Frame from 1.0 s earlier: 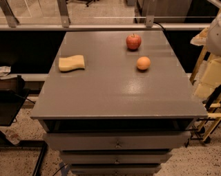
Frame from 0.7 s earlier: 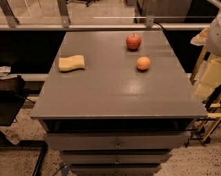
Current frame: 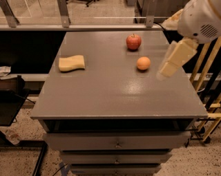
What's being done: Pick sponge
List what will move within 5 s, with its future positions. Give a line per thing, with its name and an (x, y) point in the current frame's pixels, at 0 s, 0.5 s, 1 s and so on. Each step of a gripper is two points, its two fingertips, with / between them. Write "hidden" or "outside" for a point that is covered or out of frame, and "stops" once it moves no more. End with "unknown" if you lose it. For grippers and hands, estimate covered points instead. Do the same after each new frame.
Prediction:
robot gripper: (159, 78)/(162, 26) (144, 76)/(150, 26) (129, 73)/(134, 27) (113, 71)/(117, 28) (97, 69)/(99, 30) (87, 69)/(90, 34) (80, 71)/(82, 38) (74, 74)/(76, 44) (70, 76)/(72, 51) (71, 73)/(71, 56) (74, 69)/(75, 55)

